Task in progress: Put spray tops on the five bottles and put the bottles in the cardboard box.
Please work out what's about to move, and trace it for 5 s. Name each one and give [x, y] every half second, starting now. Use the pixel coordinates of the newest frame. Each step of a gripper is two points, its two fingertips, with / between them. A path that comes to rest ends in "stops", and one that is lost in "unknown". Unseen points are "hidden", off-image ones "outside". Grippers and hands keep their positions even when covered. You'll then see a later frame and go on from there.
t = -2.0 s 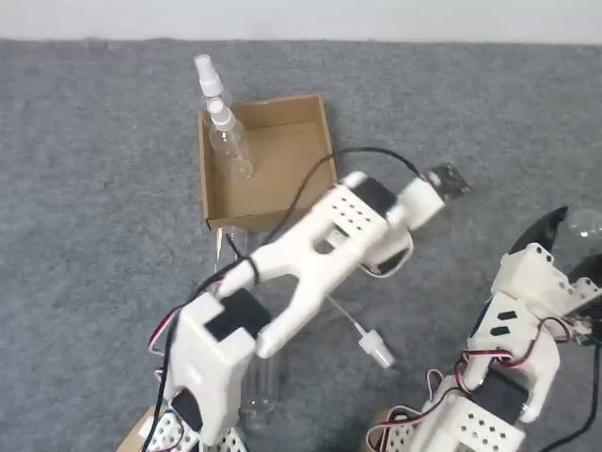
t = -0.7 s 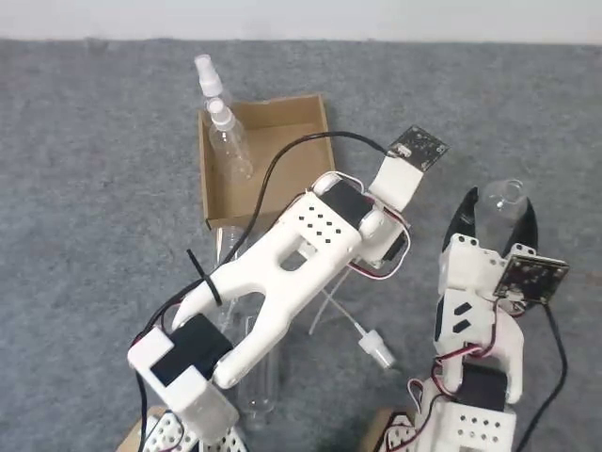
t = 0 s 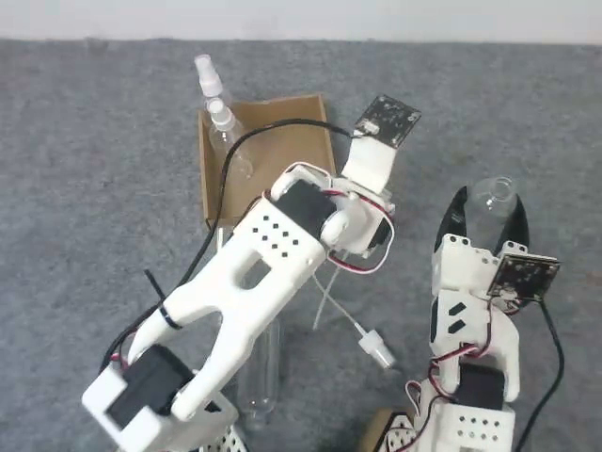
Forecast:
clear plastic bottle: [490, 212] [451, 212] [446, 213] [433, 215] [427, 217] [421, 218] [413, 220] [397, 224] [386, 227] [381, 229] [372, 234]
white spray top with tube: [349, 247] [340, 231] [322, 202] [293, 179] [255, 179] [205, 181] [187, 180] [178, 171] [175, 164] [176, 162] [184, 160]
left gripper: [355, 214]/[370, 221] [346, 192]/[364, 200] [315, 167]/[336, 172] [278, 145]/[305, 142] [229, 149]/[253, 137] [172, 160]/[194, 143] [150, 162]/[167, 143] [138, 157]/[156, 136] [132, 154]/[149, 130] [131, 153]/[147, 128] [139, 150]/[156, 125]
right gripper: [466, 186]/[517, 194] [425, 193]/[475, 189] [419, 194]/[469, 189] [406, 196]/[456, 189] [401, 199]/[450, 192] [394, 200]/[443, 191] [384, 203]/[433, 191] [367, 209]/[414, 194] [356, 214]/[402, 196] [351, 217]/[396, 197] [341, 225]/[385, 201]

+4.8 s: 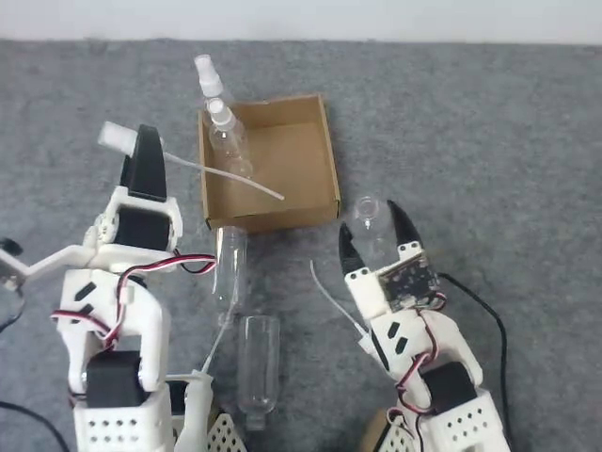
clear plastic bottle: [374, 233] [368, 236] [363, 238] stops
white spray top with tube: [175, 159] [197, 162] [222, 167] [242, 171] [251, 169] [260, 167] [266, 167] [268, 170] [268, 169] [263, 160] [262, 159]
left gripper: [129, 151]/[145, 124] [155, 150]/[173, 125] [182, 151]/[203, 128] [203, 153]/[227, 132] [213, 151]/[238, 131] [222, 150]/[249, 131] [228, 150]/[257, 131] [230, 152]/[260, 135] [229, 151]/[260, 135] [223, 146]/[254, 129] [221, 146]/[253, 128]
right gripper: [343, 222]/[388, 200] [338, 229]/[381, 202] [335, 234]/[376, 205] stops

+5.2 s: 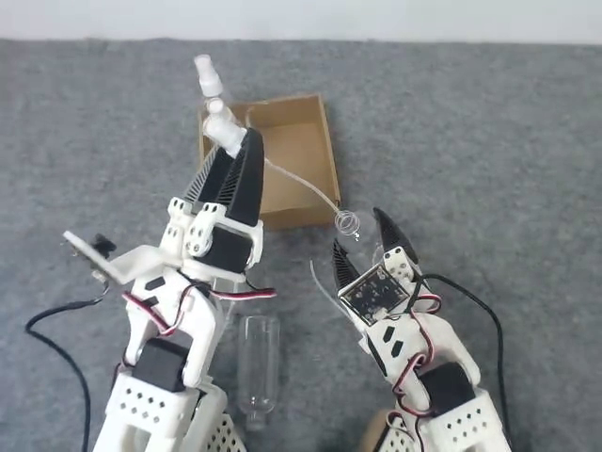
white spray top with tube: [262, 159] [268, 167] [292, 184] [312, 201] [323, 210] [331, 218] [337, 222] [344, 226] [347, 230] [349, 232] [352, 234]
left gripper: [221, 146]/[253, 128] [228, 151]/[258, 134] [255, 163]/[285, 150] [278, 174]/[310, 166] [288, 181]/[323, 175] [296, 186]/[331, 182] [303, 191]/[336, 188] [310, 197]/[344, 195] [313, 202]/[348, 200] [317, 209]/[353, 208] [322, 216]/[357, 215]

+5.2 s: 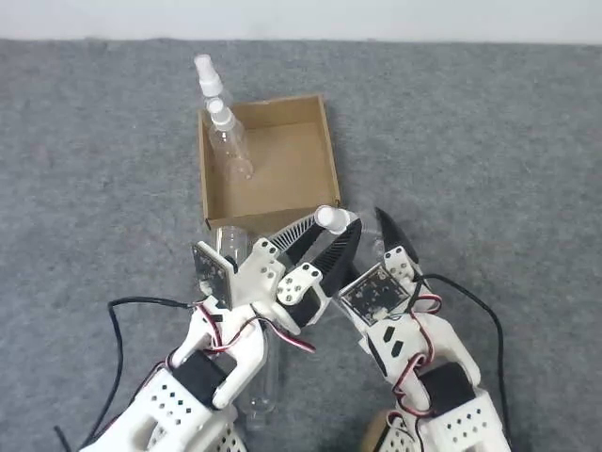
clear plastic bottle: [366, 241] [364, 241] [363, 240] [363, 240] [371, 237] [370, 238] [362, 237] [351, 235] [340, 228] [340, 223] [345, 222]
white spray top with tube: [354, 234] [352, 234] [351, 234] [350, 234] [357, 228] [359, 228] [356, 224] [351, 221] [357, 233] [365, 238] [368, 236]
left gripper: [324, 219]/[359, 218] [325, 224]/[369, 229] [325, 229]/[393, 233] [313, 209]/[371, 228] [302, 198]/[358, 212] [268, 179]/[323, 181] [253, 170]/[307, 167] [256, 171]/[311, 170] [282, 185]/[339, 196] [274, 177]/[331, 188] [195, 154]/[238, 149]
right gripper: [337, 239]/[376, 207] [335, 239]/[374, 208] [334, 239]/[373, 208] [334, 239]/[373, 208] [342, 236]/[382, 205] [342, 234]/[383, 206] [333, 230]/[375, 204] [319, 226]/[363, 202] [316, 228]/[360, 204] [319, 227]/[363, 204] [324, 225]/[368, 203]

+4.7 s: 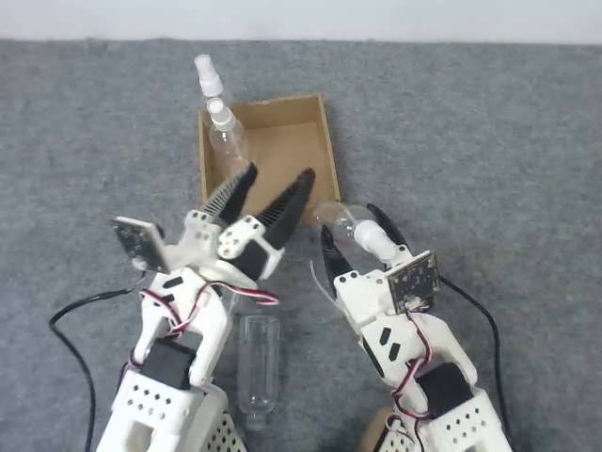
clear plastic bottle: [345, 222] [345, 223] [346, 228] [350, 226] [351, 225] [356, 212] [344, 201] [298, 199] [265, 189] [243, 176] [234, 176]
white spray top with tube: [368, 236] [368, 237] [368, 240] [373, 237] [372, 237] [378, 229] [371, 222] [319, 201] hidden hidden hidden
left gripper: [254, 163]/[311, 169] [170, 156]/[206, 146] [111, 186]/[135, 171] [54, 215]/[66, 206] [38, 221]/[44, 215] stops
right gripper: [324, 225]/[368, 203] [324, 226]/[368, 204] [325, 230]/[369, 209] [331, 227]/[375, 208] [332, 227]/[376, 206] [334, 215]/[381, 192] [319, 209]/[368, 177] [269, 205]/[313, 172] [239, 198]/[278, 166] [221, 183]/[259, 154] [214, 186]/[252, 159]

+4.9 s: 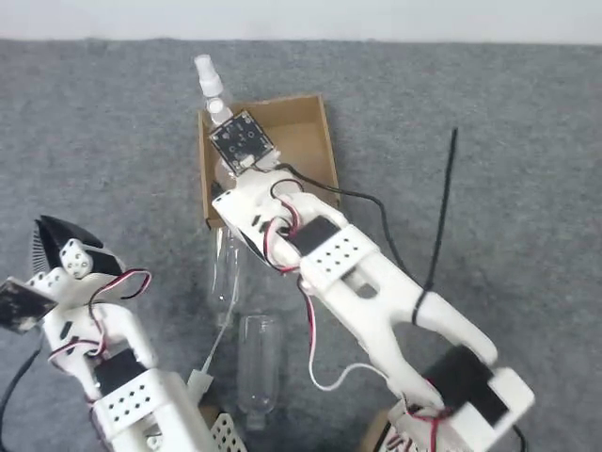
clear plastic bottle: [234, 175] [233, 184] [231, 186] hidden hidden hidden [237, 187] [238, 187] [238, 187] hidden [238, 187]
right gripper: [214, 185]/[252, 157] [213, 195]/[252, 168] [211, 196]/[250, 169] [214, 199]/[274, 160] [214, 199]/[281, 157] [215, 200]/[288, 153] [225, 209]/[302, 159] [238, 226]/[312, 180] [239, 252]/[305, 211] [227, 277]/[285, 247] [215, 289]/[269, 272]

